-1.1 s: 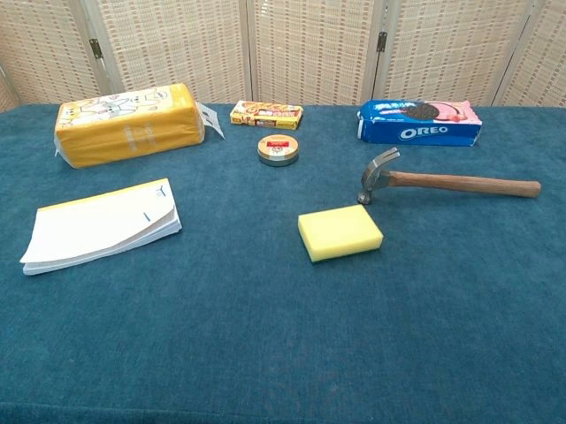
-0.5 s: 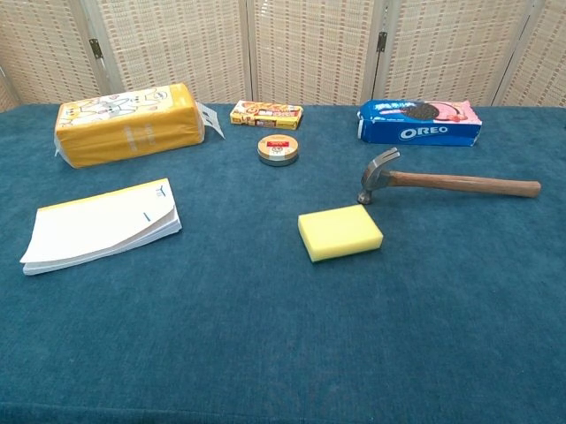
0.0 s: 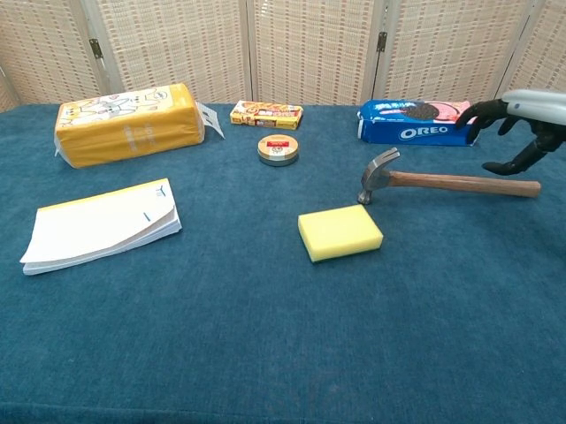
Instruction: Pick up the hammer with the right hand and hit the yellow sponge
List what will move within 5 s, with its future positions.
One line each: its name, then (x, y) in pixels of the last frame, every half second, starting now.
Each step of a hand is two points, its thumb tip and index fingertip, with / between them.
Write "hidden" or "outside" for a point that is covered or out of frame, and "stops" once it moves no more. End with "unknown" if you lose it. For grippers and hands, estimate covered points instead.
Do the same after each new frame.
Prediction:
claw hammer with wooden handle: (438, 181) (438, 181) (438, 181) (438, 181) (438, 181) (438, 179) (442, 175) (451, 170) (462, 156) (468, 151) (451, 159)
five-fingered robot hand: (484, 166)/(457, 126) (440, 180)/(419, 159) (419, 185)/(403, 174) (415, 186)/(403, 177) (416, 189)/(405, 187) (415, 185)/(407, 187) (419, 182)/(412, 187) (430, 178)/(422, 183) (443, 164)/(433, 168) (447, 160)/(436, 164) (429, 171)/(415, 175)

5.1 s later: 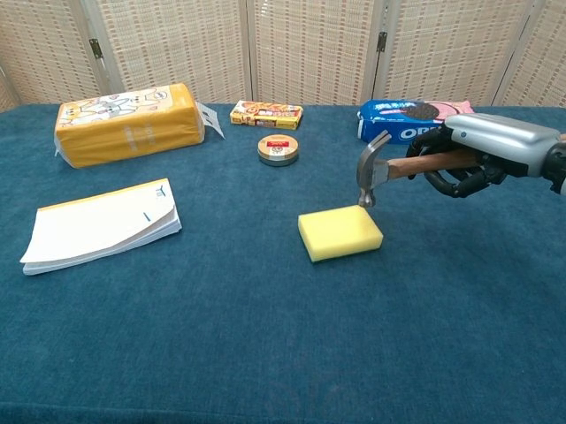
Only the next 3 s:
claw hammer with wooden handle: (447, 161) (427, 162) (427, 153) (426, 162) (428, 162) (426, 161) (416, 196)
five-fingered robot hand: (425, 173)/(410, 178) (400, 177)/(386, 181) (400, 168)/(386, 172) (397, 177)/(384, 181) (399, 176)/(387, 179) (399, 163)/(386, 145) (390, 178)/(374, 118)

